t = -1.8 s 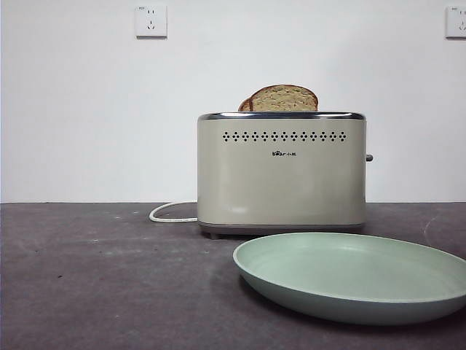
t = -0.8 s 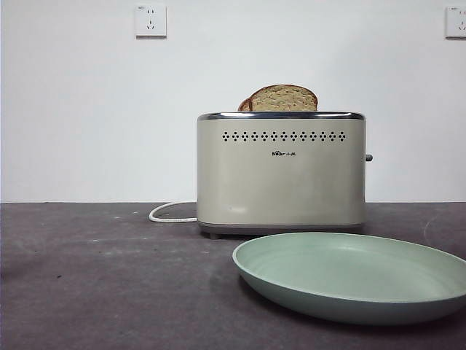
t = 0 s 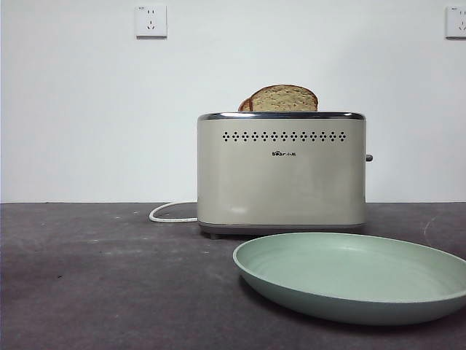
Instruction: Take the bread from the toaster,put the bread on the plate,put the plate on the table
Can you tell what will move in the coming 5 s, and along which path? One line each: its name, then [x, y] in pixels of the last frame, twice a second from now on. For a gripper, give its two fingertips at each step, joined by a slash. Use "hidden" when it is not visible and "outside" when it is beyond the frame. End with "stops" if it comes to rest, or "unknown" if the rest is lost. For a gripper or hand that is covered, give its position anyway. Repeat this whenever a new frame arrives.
slice of bread: [284, 124] [284, 124] [284, 124] [284, 124] [284, 124] [284, 124] [284, 124] [284, 123] [284, 121] [285, 120] [287, 92]
left gripper: outside outside outside outside outside [257, 40]/[226, 52] [273, 74]/[243, 76] [276, 90]/[248, 89] [275, 101]/[257, 98] [268, 99]/[263, 96] [271, 68]/[266, 66]

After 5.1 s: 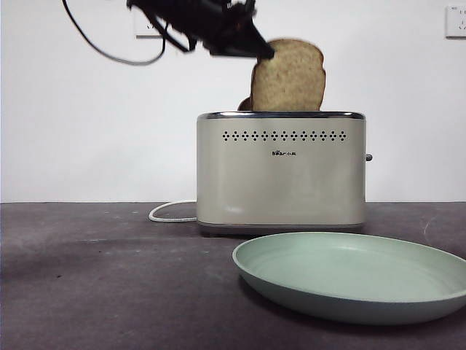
slice of bread: [288, 79] [259, 4] hidden [144, 0] [87, 0] [86, 0] [96, 0] hidden [261, 57] [252, 91] [244, 93]
light green plate: [355, 277] [355, 277] [355, 277] [355, 277] [354, 277] [346, 275] [334, 254] [303, 162] [251, 102] [255, 114] [249, 98]
left gripper: [272, 54]/[267, 52] outside outside outside outside outside outside outside [204, 15]/[203, 21] [185, 85]/[182, 96] [193, 32]/[182, 4]
right gripper: outside outside [435, 79]/[465, 91] [420, 161]/[465, 174] [419, 225]/[461, 236] [419, 250]/[433, 254] [405, 218]/[413, 221] [388, 133]/[395, 136] [353, 79]/[359, 84] [354, 83]/[360, 87] [348, 79]/[355, 83]

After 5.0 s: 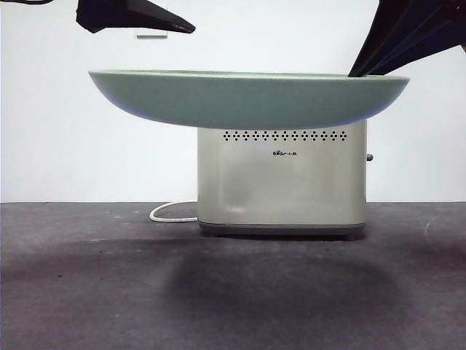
slice of bread: [244, 93] [239, 136] [223, 236] [232, 257] [239, 259] stops
light green plate: [248, 98] [236, 146] [221, 240] [231, 261] [238, 264] stops
right gripper: [348, 79]/[355, 83] [328, 120]/[334, 124] [310, 207]/[315, 212] [316, 233]/[321, 237] [319, 226]/[341, 237] [353, 118]/[387, 143] outside outside outside outside outside

